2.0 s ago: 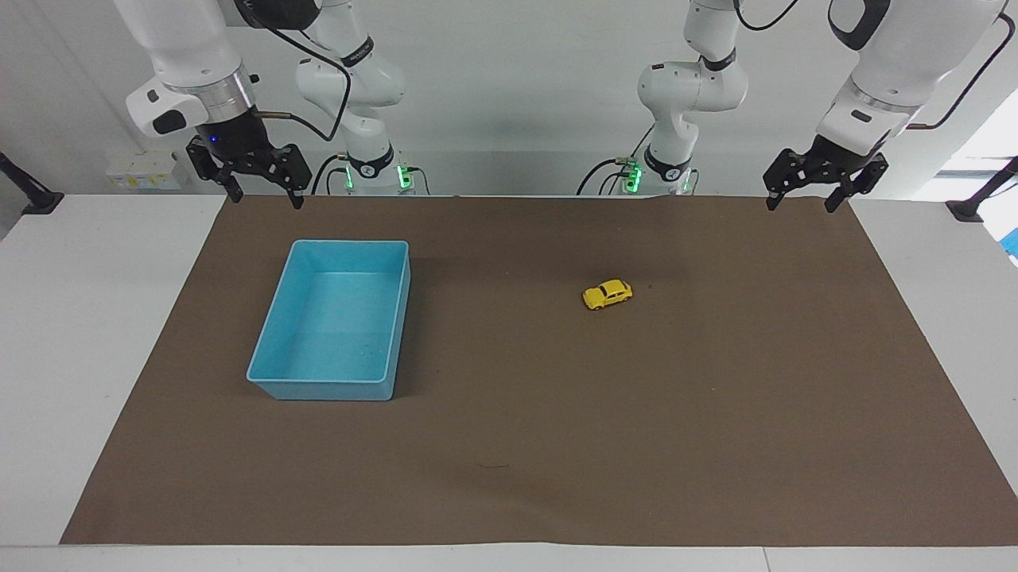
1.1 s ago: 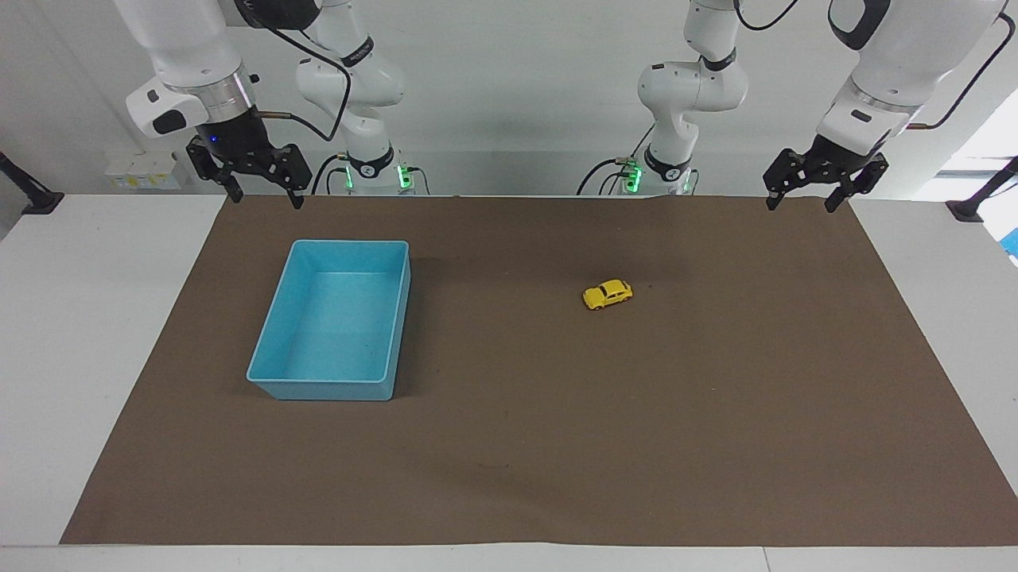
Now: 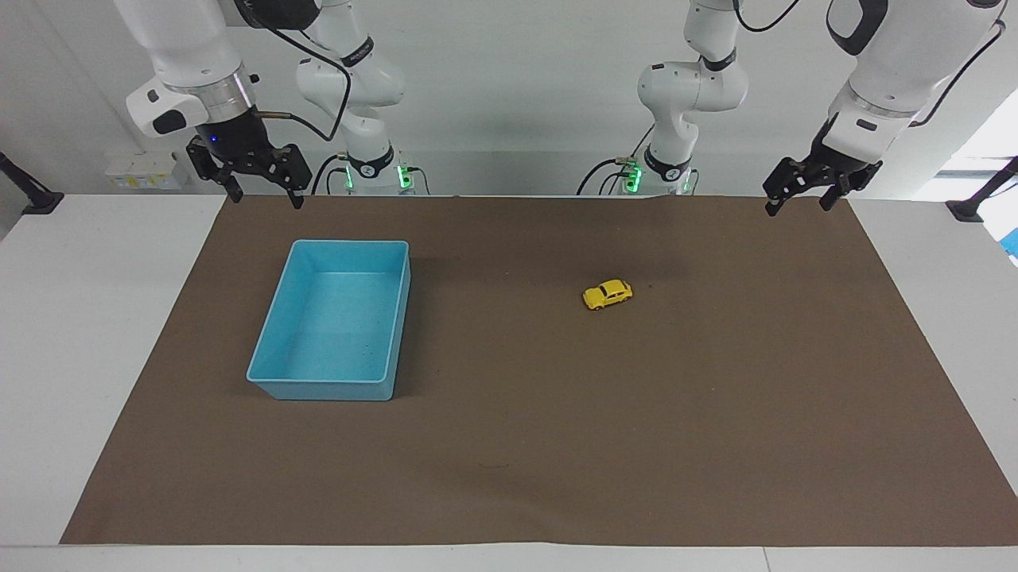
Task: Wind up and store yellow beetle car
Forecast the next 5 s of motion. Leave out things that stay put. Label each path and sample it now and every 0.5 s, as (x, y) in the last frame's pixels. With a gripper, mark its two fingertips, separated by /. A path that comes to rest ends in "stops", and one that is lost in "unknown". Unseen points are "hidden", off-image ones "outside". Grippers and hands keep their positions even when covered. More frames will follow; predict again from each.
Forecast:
yellow beetle toy car: (608, 294) (608, 294) (608, 294) (608, 294) (608, 294) (608, 294) (608, 294) (612, 293) (619, 293) (625, 292) (645, 291)
robot's left gripper: (774, 213)/(823, 205) (777, 227)/(805, 201) (776, 252)/(775, 213) (767, 273)/(743, 234) (714, 293)/(686, 257) (645, 304)/(618, 274) (621, 308)/(597, 279) (612, 303)/(601, 289) (617, 302)/(607, 288) (641, 301)/(630, 287) (653, 301)/(643, 287)

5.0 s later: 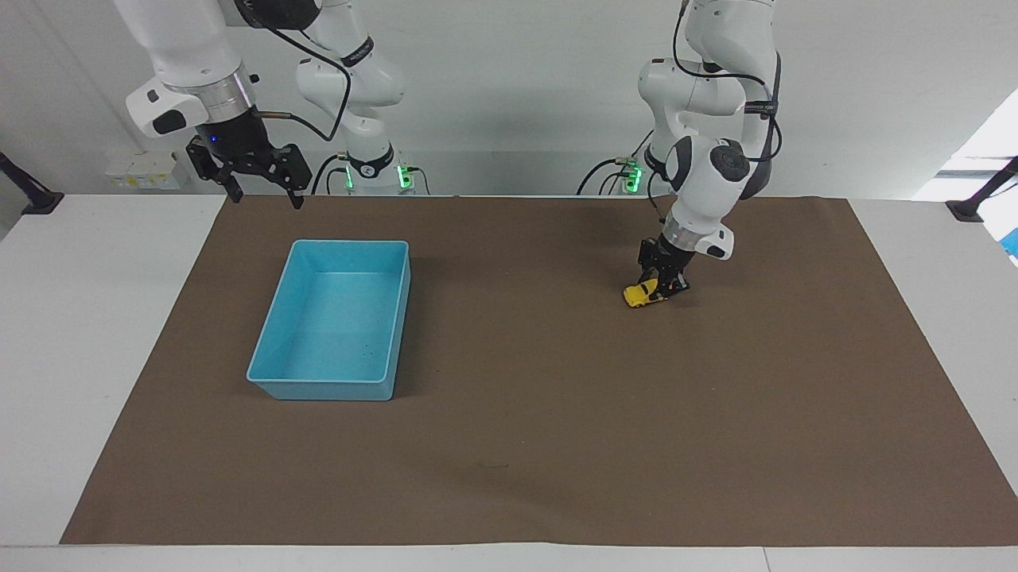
yellow beetle toy car: (647, 291) (651, 291) (652, 292) (614, 301) (506, 323) (435, 338) stops
robot's left gripper: (653, 300)/(643, 286) (658, 300)/(648, 286) (664, 305)/(650, 285) (676, 313)/(653, 280) (681, 317)/(659, 283) (686, 323)/(665, 288) (704, 321)/(693, 286) (715, 318)/(721, 288) (731, 302)/(759, 281) (745, 278)/(789, 269) (762, 256)/(813, 256)
robot's right gripper: (240, 198)/(296, 204) (240, 198)/(296, 204) (240, 198)/(296, 204) (240, 198)/(296, 204) (240, 198)/(296, 204) (240, 198)/(296, 204) (240, 198)/(296, 204) (239, 198)/(296, 204) (242, 198)/(298, 204) (251, 209)/(307, 214) (278, 253)/(330, 263)

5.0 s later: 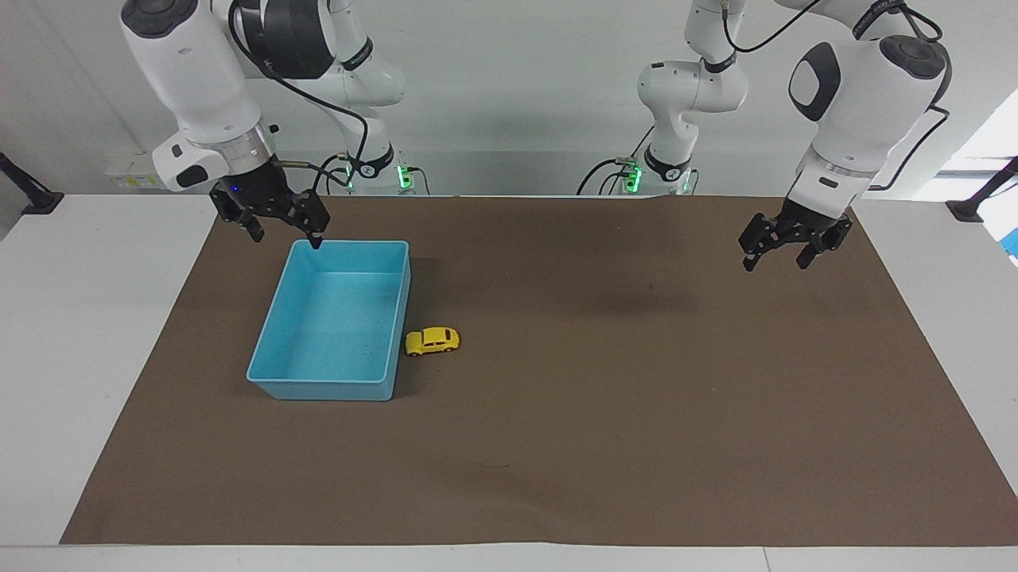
yellow beetle toy car: (433, 340) (433, 340) (433, 340) (433, 340) (433, 340) (433, 340) (433, 340) (433, 340) (435, 339) (444, 332) (423, 312)
robot's left gripper: (761, 258)/(812, 258) (774, 215)/(829, 217) (780, 204)/(836, 204) stops
robot's right gripper: (276, 251)/(328, 261) (309, 258)/(351, 278) (362, 266)/(385, 299) (389, 281)/(390, 319) (406, 297)/(398, 336) (421, 315)/(416, 354) (431, 321)/(429, 358) (431, 328)/(431, 354) (440, 330)/(441, 347) (444, 322)/(446, 339) (420, 301)/(431, 316)

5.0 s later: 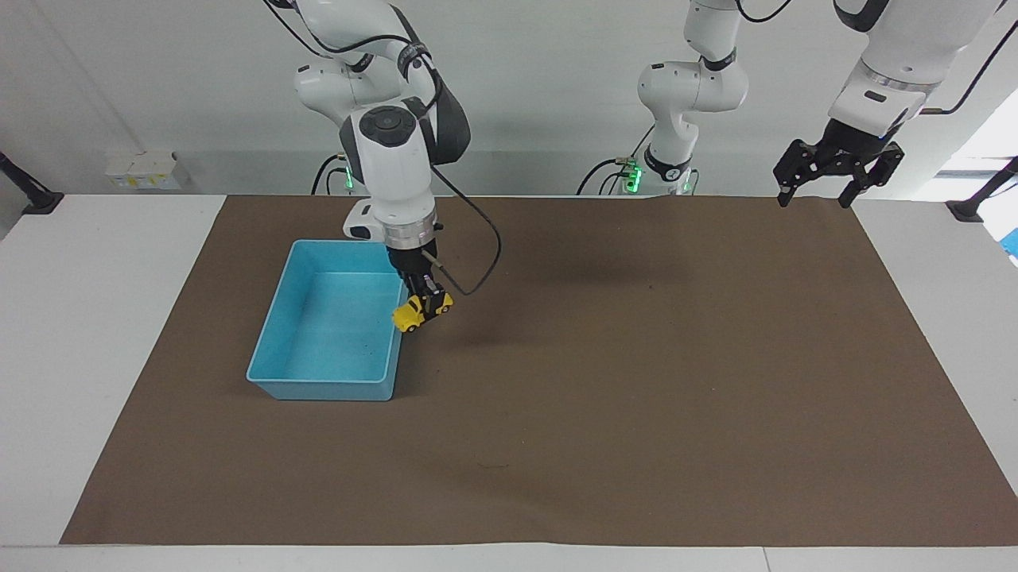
yellow beetle toy car: (422, 310) (368, 302) (326, 299) (334, 304) (341, 310) (351, 313) stops
robot's right gripper: (416, 300)/(428, 315) (354, 290)/(375, 298) (306, 289)/(329, 290) (324, 297)/(346, 296) (340, 306)/(360, 306) (337, 312)/(368, 311) (321, 302)/(364, 301) (276, 290)/(324, 291) (284, 249)/(337, 253) (245, 212)/(299, 217) (232, 178)/(290, 183)

